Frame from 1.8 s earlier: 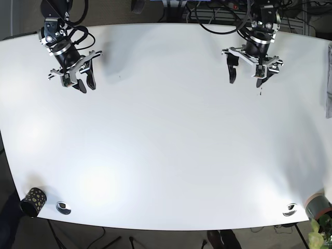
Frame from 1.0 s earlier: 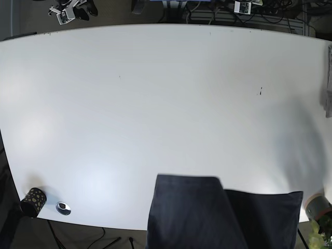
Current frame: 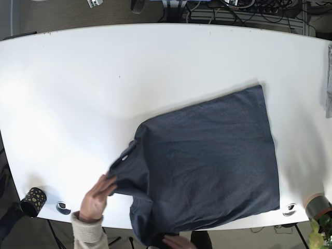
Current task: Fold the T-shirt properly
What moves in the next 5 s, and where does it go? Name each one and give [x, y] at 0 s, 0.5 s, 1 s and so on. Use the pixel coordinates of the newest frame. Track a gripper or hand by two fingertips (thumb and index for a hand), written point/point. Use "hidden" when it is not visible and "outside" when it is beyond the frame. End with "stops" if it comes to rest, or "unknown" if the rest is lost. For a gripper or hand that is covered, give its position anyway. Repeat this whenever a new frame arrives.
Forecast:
navy blue T-shirt: [201, 166] [188, 167] [195, 168] [192, 161] [184, 140] [179, 132] stops
hand on the left: [116, 187]/[116, 177] [82, 150]/[72, 139] [111, 154]/[118, 144] [129, 156]/[122, 142] [131, 127]/[103, 110] [119, 154]/[93, 140] [137, 176]/[115, 163] [172, 212]/[155, 201] [200, 240]/[187, 232] outside outside
hand on the right: [167, 247]/[163, 239] [240, 179]/[255, 165] [243, 188]/[260, 175] [245, 188]/[264, 176] [247, 171]/[267, 159] [248, 177]/[264, 164] [248, 190]/[261, 179] [243, 222]/[252, 215] [246, 237]/[251, 233] [283, 184]/[288, 180] [320, 131]/[324, 127]
robot's left gripper: outside outside outside outside [246, 7]/[227, 5] [253, 21]/[232, 18] [254, 37]/[232, 35] [263, 52]/[238, 51] [267, 65]/[244, 67] [261, 68]/[238, 67] [270, 67]/[247, 68]
robot's right gripper: outside outside outside outside outside [80, 13]/[72, 14] [97, 37]/[90, 40] [95, 54]/[80, 58] [106, 57]/[92, 60] [115, 58]/[102, 59] [123, 57]/[114, 57]

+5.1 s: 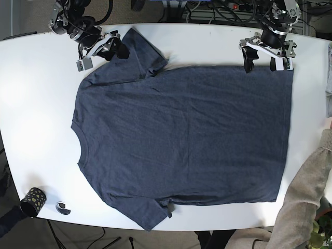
navy blue T-shirt: [178, 131] [178, 131] [178, 131] [178, 131] [178, 131] [178, 131] [177, 129] [180, 114] [182, 103] [182, 109] [183, 119]
grey printed garment: [330, 81] [320, 114] hidden hidden hidden hidden hidden hidden hidden hidden hidden
hand on the right: [327, 120]/[331, 116] [325, 138]/[330, 131] outside outside outside outside outside outside outside outside outside
robot's left gripper: [273, 67]/[250, 68] [279, 68]/[256, 69] [288, 68]/[267, 72] [297, 58]/[281, 67] [290, 68]/[277, 74] [290, 73]/[281, 78] [286, 70]/[286, 70] [284, 54]/[283, 54] [286, 46]/[285, 46] [287, 66]/[287, 66] [284, 81]/[283, 81]
robot's right gripper: [124, 55]/[114, 56] [133, 53]/[123, 54] [127, 53]/[127, 53] [126, 53]/[126, 53] [126, 53]/[126, 53] [124, 53]/[123, 53] [122, 53]/[121, 53] [121, 35]/[120, 35] [112, 33]/[111, 33] [111, 64]/[111, 64] [104, 95]/[104, 95]

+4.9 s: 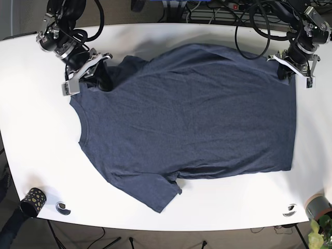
navy blue T-shirt: [183, 117] [184, 127] [184, 133] [184, 136] [184, 137] [184, 137] [184, 137] [184, 137] [185, 136] [187, 135] [185, 121]
robot's left gripper: [283, 76]/[282, 76] [289, 101]/[288, 101] [288, 111]/[288, 111] [288, 117]/[288, 117] [295, 123]/[279, 122] [293, 118]/[278, 114] [296, 114]/[281, 112] [296, 109]/[280, 108] [300, 102]/[286, 102] [293, 99]/[292, 99] [290, 89]/[289, 88]
robot's right gripper: [108, 89]/[107, 89] [105, 111]/[105, 111] [109, 121]/[109, 121] [111, 134]/[110, 134] [114, 131]/[95, 134] [85, 114]/[65, 117] [80, 102]/[61, 104] [91, 102]/[72, 104] [99, 98]/[79, 101] [91, 98]/[88, 98] [87, 86]/[85, 87]

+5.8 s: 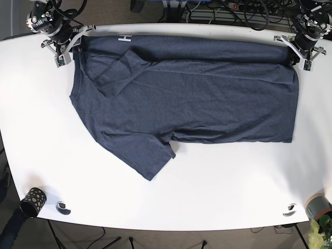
robot's left gripper: [291, 62]/[290, 62] [297, 64]/[285, 61] [300, 92]/[288, 89] [302, 113]/[291, 111] [306, 127]/[295, 126] [303, 123]/[292, 121] [305, 122]/[294, 121] [305, 133]/[291, 135] [300, 138]/[285, 139] [285, 143]/[274, 143] [281, 147]/[280, 147]
robot's right gripper: [83, 51]/[78, 52] [90, 54]/[69, 60] [87, 83]/[65, 87] [94, 107]/[74, 110] [94, 131]/[74, 133] [112, 134]/[93, 137] [118, 136]/[103, 138] [111, 135]/[110, 135] stops

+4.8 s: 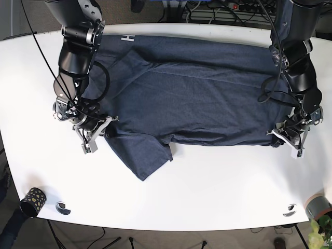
navy blue T-shirt: [182, 95] [183, 99] [184, 97] [183, 88] [181, 79] [179, 72] stops
robot's left gripper: [279, 145]/[277, 145] [288, 150]/[287, 150] [291, 144]/[290, 144] [292, 128]/[291, 128] [296, 116]/[295, 116] [302, 100]/[288, 95] [312, 118]/[296, 111] [292, 115]/[276, 108] [296, 89]/[282, 83] stops
robot's right gripper: [111, 134]/[110, 134] [104, 141]/[103, 141] [96, 133]/[95, 133] [93, 111]/[92, 111] [96, 87]/[95, 87] [94, 75]/[89, 77] [90, 72]/[69, 77] [90, 90]/[69, 94] [107, 103]/[86, 110] [122, 110]/[103, 116] [123, 110]/[106, 114]

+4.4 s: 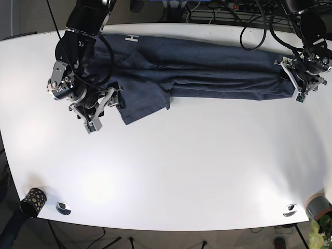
navy blue T-shirt: [181, 72] [181, 71] [181, 71] [181, 71] [178, 70] [179, 68] [180, 68] [181, 68] [181, 68] [179, 92] [177, 94]
robot's left gripper: [298, 90]/[284, 84] [298, 89]/[283, 83] [298, 89]/[283, 83] [297, 89]/[283, 83] [291, 92]/[280, 87] [292, 93]/[281, 88] [295, 93]/[284, 88] [297, 104]/[286, 99] [293, 95]/[281, 91] [290, 99]/[279, 95] [309, 112]/[295, 108]
robot's right gripper: [121, 108]/[101, 114] [122, 110]/[105, 113] [142, 107]/[125, 113] [132, 110]/[132, 110] [107, 97]/[107, 97] [102, 77]/[102, 77] [101, 58]/[87, 60] [103, 65]/[82, 71] [120, 63]/[101, 69] [114, 95]/[96, 99] [112, 97]/[94, 100]

